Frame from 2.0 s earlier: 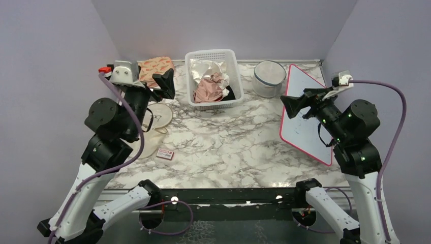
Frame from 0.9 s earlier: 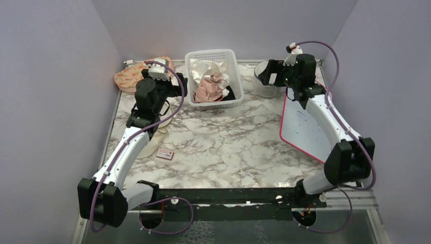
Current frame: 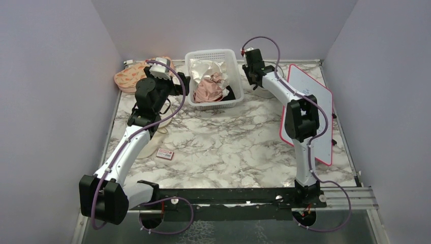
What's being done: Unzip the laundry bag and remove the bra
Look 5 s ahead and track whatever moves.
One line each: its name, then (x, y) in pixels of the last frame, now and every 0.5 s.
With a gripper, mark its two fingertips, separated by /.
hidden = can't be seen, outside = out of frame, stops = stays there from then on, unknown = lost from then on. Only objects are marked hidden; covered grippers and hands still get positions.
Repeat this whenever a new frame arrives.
white mesh laundry bag: (268, 80) (257, 108) (240, 126) (222, 137) (222, 137) (222, 137) (222, 137) (220, 139) (216, 140) (214, 141) (215, 144)
robot's left gripper: (167, 72)/(189, 76) (169, 72)/(190, 76) (169, 73)/(190, 77) (171, 74)/(192, 78) (202, 90)/(221, 98) (222, 121)/(239, 131) (231, 133)/(244, 142) (233, 140)/(236, 142) (222, 135)/(223, 136) (220, 134)/(221, 135) (222, 138)/(223, 139)
robot's right gripper: (253, 80)/(258, 78) (255, 102)/(256, 101) (232, 128)/(234, 127) (209, 130)/(219, 126) (240, 117)/(254, 110) (252, 122)/(267, 115) (266, 125)/(282, 116) (278, 128)/(295, 120) (263, 127)/(280, 119) (230, 141)/(237, 135) (224, 142)/(228, 138)

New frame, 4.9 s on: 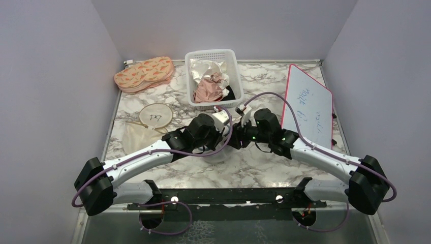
robot's left gripper: (222, 138)/(223, 139) (222, 138)/(223, 139) (222, 138)/(223, 139) (222, 138)/(223, 139) (223, 138)/(224, 139) (223, 138)/(224, 139) (222, 133)/(224, 135) (215, 136)/(227, 146) (222, 135)/(230, 139) (224, 133)/(226, 134) (223, 129)/(224, 130)
robot's right gripper: (225, 142)/(228, 138) (222, 139)/(225, 137) (223, 139)/(225, 138) (225, 137)/(226, 137) (233, 132)/(233, 131) (234, 128)/(235, 128) (233, 128)/(234, 127) (228, 132)/(229, 132) (228, 135)/(229, 134) (230, 133)/(230, 133) (234, 126)/(235, 126)

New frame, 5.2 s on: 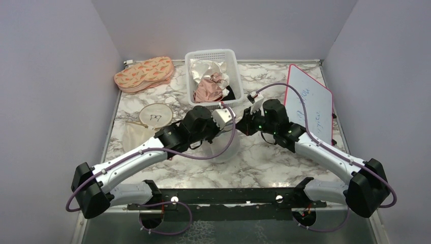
robot's left gripper: (221, 126)/(221, 127) (218, 135)/(219, 137) (220, 133)/(227, 138) (223, 135)/(226, 137) (222, 131)/(223, 132) (219, 128)/(220, 130) (220, 126)/(221, 128) (213, 131)/(222, 140) (222, 131)/(226, 134) (221, 126)/(222, 127) (218, 125)/(221, 128)
robot's right gripper: (235, 125)/(236, 125) (231, 133)/(232, 133) (229, 136)/(230, 135) (230, 136)/(230, 135) (230, 134)/(231, 134) (234, 127)/(235, 127) (233, 127)/(233, 126) (233, 131)/(233, 131) (233, 131)/(233, 131) (233, 127)/(234, 127) (233, 127)/(233, 127)

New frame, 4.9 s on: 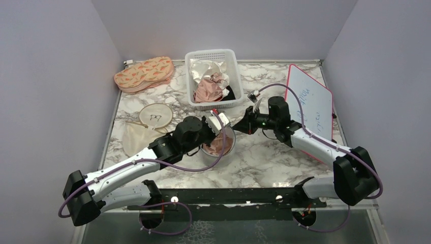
robot's left gripper: (220, 126)/(221, 127) (212, 125)/(223, 135) (223, 128)/(230, 137) (222, 130)/(228, 137) (224, 132)/(225, 133) (222, 132)/(223, 133) (224, 129)/(225, 130) (227, 127)/(228, 129) (228, 126)/(229, 128) (225, 130)/(226, 132) (217, 136)/(218, 137)
robot's right gripper: (233, 127)/(233, 127) (234, 130)/(234, 130) (234, 131)/(234, 131) (233, 133)/(234, 132) (233, 133)/(233, 133) (231, 127)/(231, 127) (227, 125)/(227, 125) (224, 129)/(224, 128) (220, 126)/(220, 125) (229, 123)/(230, 122) (232, 125)/(232, 125)

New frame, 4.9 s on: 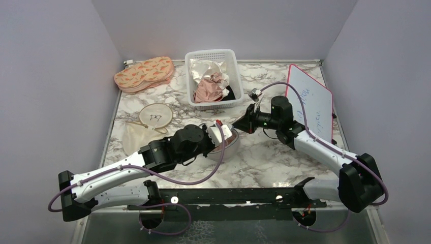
robot's left gripper: (219, 136)/(220, 137) (215, 140)/(216, 142) (209, 137)/(221, 149) (221, 139)/(225, 143) (223, 139)/(224, 140) (216, 135)/(217, 137) stops
robot's right gripper: (232, 125)/(232, 125) (234, 128)/(234, 128) (235, 132)/(235, 132) (235, 132)/(235, 132) (230, 128)/(230, 127) (232, 127)/(235, 123) (228, 139)/(227, 133) (224, 139)/(223, 135) (221, 137)/(221, 134) (220, 134)/(220, 134) (221, 131)/(221, 130)

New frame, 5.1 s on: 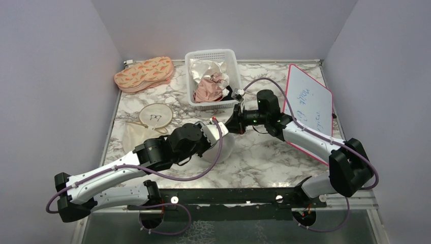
white mesh laundry bag: (216, 143) (211, 143) (212, 144) (203, 140) (203, 140) (204, 140) (202, 139) (210, 137) (216, 137) stops
pink bra: hidden (209, 145) (209, 143) (204, 140) (205, 140) (208, 139) (210, 138) (213, 137) (217, 135) stops
robot's left gripper: (213, 137)/(214, 138) (211, 135)/(212, 136) (213, 126)/(214, 128) (204, 115)/(205, 115) (203, 115)/(204, 115) (194, 113)/(196, 113) (171, 110)/(179, 111) (164, 117)/(187, 118) (199, 129)/(208, 132) (212, 131)/(218, 137) (209, 125)/(216, 132)
robot's right gripper: (221, 129)/(221, 128) (219, 127)/(219, 126) (225, 129)/(233, 122) (220, 145)/(232, 141) (210, 149)/(222, 146) (222, 149)/(224, 149) (226, 146)/(227, 146) (227, 146)/(231, 144) (232, 138)/(232, 138) stops

